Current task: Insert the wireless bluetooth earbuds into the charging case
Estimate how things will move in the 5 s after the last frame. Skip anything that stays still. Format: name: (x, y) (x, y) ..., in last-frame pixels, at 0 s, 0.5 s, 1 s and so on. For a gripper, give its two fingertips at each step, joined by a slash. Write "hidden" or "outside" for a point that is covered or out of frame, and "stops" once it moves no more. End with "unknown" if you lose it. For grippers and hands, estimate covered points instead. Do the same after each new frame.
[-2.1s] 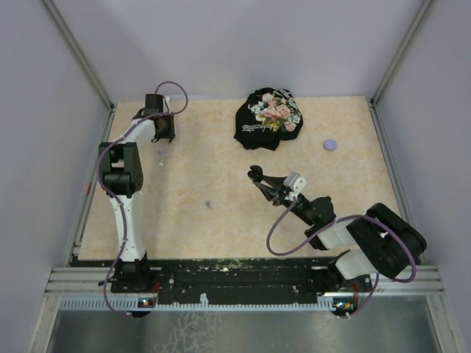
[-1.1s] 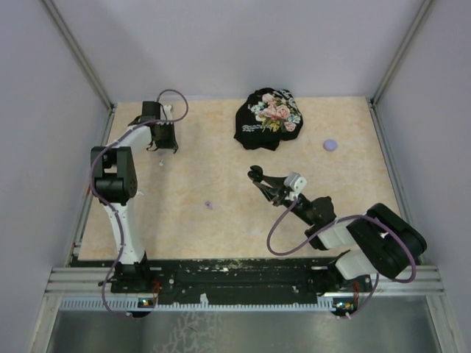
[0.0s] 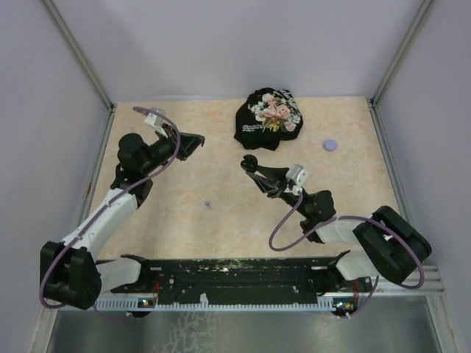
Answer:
black round charging case: (249, 163) (242, 160) (238, 158) (238, 157) (240, 156) (240, 156) (241, 156) (240, 157) (238, 160) (233, 165) (228, 171)
black earbud: (203, 143) (214, 147) (225, 151) (232, 153) hidden hidden hidden hidden hidden hidden hidden
robot's left gripper: (202, 136)/(203, 137) (216, 143)/(217, 144) (223, 145)/(224, 146) (233, 148)/(234, 150) (236, 150)/(237, 151) (236, 150)/(236, 151) (234, 151)/(236, 153) (230, 151)/(235, 159) (228, 151)/(235, 166) (229, 162)/(231, 175) (230, 163)/(230, 178)
robot's right gripper: (248, 169)/(251, 165) (238, 167)/(241, 162) (236, 164)/(239, 160) (236, 164)/(239, 160) (237, 163)/(240, 158) (237, 163)/(240, 159) (237, 163)/(240, 159) (237, 163)/(240, 159) (236, 166)/(238, 162) (230, 172)/(232, 167) (226, 176)/(228, 172)

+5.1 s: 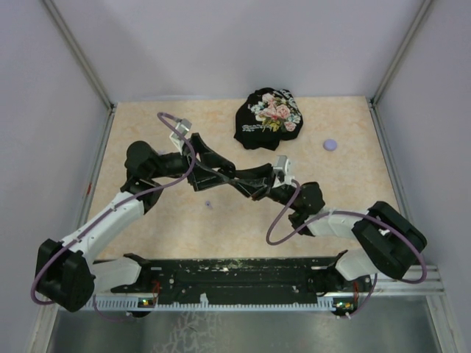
black round charging case: (227, 171) (226, 176) (236, 177) (261, 175) (273, 171) (279, 167) stops
robot's left gripper: (230, 163)/(229, 178) (227, 160)/(226, 176) (202, 151)/(215, 163) (167, 156)/(190, 164) (152, 160)/(177, 166) (150, 160)/(175, 165) (149, 159)/(174, 165) (148, 160)/(174, 165) (145, 160)/(172, 165) stops
robot's right gripper: (226, 177)/(227, 172) (225, 180)/(226, 176) (234, 179)/(236, 177) (266, 178)/(269, 178) (279, 173)/(282, 174) (276, 168)/(287, 172) (291, 165)/(312, 170) (315, 148)/(339, 154) (322, 135)/(341, 146) (324, 141)/(338, 149) (326, 143)/(336, 149)

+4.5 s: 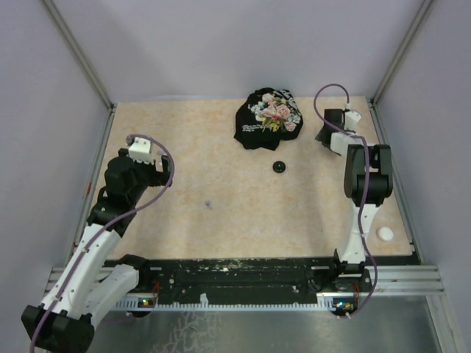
purple round charging case: hidden hidden (317, 168) hidden hidden (255, 202) hidden hidden hidden (247, 185) (245, 179)
robot's left gripper: (144, 161)/(171, 164) (143, 160)/(170, 164) (143, 160)/(170, 164) (144, 160)/(171, 164) (144, 161)/(171, 165) (144, 161)/(171, 165) (144, 161)/(171, 165) (146, 161)/(172, 165) (166, 165)/(188, 170) (191, 174)/(206, 177) (212, 177)/(225, 180)
robot's right gripper: (324, 141)/(338, 150) (326, 143)/(336, 149) (314, 165)/(326, 168) (274, 184)/(286, 181) (252, 202)/(262, 195) (249, 206)/(263, 194) (252, 208)/(268, 200) (254, 206)/(266, 201) (251, 202)/(263, 197) (244, 188)/(255, 180) (240, 184)/(250, 175)

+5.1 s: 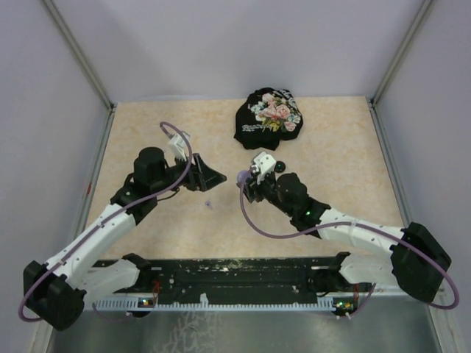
purple round charging case: (244, 177) (242, 177) (241, 177) (240, 177) (240, 177) (236, 176) (231, 168) (234, 174) (236, 178) stops
robot's left gripper: (214, 175)/(226, 177) (227, 174)/(235, 175) (235, 174)/(240, 175) (236, 175)/(240, 176) (237, 176)/(240, 178) (233, 174)/(236, 175) (226, 165)/(229, 168) (230, 171)/(232, 174) (233, 174)/(234, 178) stops
robot's right gripper: (238, 183)/(248, 173) (236, 182)/(246, 172) (234, 183)/(244, 172) (234, 183)/(243, 173) (233, 183)/(243, 173) (231, 184)/(243, 172) (237, 184)/(247, 170) (236, 186)/(241, 171) (233, 186)/(235, 174) (234, 185)/(234, 178) (233, 187)/(233, 180)

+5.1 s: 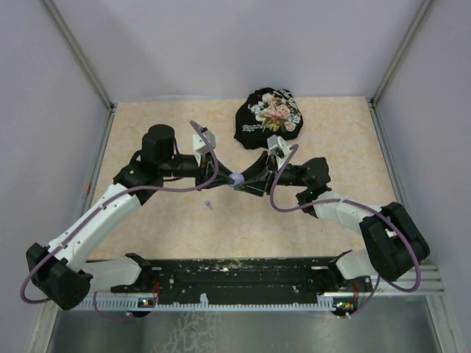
purple round charging case: (236, 179) (236, 180) (237, 181) (237, 181) (236, 181) (236, 182) (242, 180) (249, 186) (250, 191) (248, 194) (248, 194)
robot's left gripper: (233, 176)/(234, 180) (233, 175)/(233, 180) (231, 167)/(234, 183) (230, 166)/(234, 180) (226, 160)/(232, 173) (220, 154)/(230, 168) (201, 171)/(215, 178) (197, 194)/(212, 195) (198, 205)/(212, 203) stops
robot's right gripper: (233, 187)/(233, 180) (233, 185)/(233, 181) (234, 187)/(233, 183) (234, 186)/(233, 182) (234, 186)/(233, 182) (235, 190)/(235, 186) (240, 186)/(241, 182) (249, 193)/(250, 189) (247, 198)/(248, 193) stops

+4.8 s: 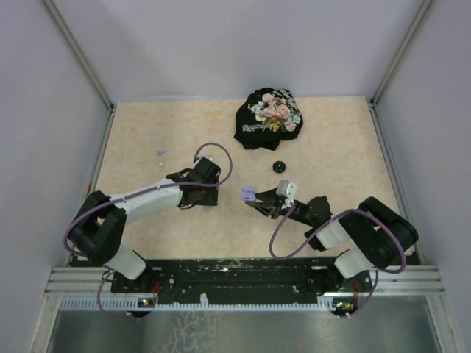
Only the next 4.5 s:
purple round charging case: (248, 194) (248, 194) (248, 194) (248, 194) (248, 194) (248, 194) (248, 193) (252, 191) (255, 188) (256, 189)
robot's left gripper: (199, 200)/(214, 201) (195, 204)/(210, 205) (195, 204)/(207, 205) (204, 202)/(211, 202) (206, 203)/(211, 203) (207, 202)/(211, 203) (208, 195)/(211, 195) (225, 179)/(228, 179) (244, 178)/(246, 179) (255, 180)/(258, 181)

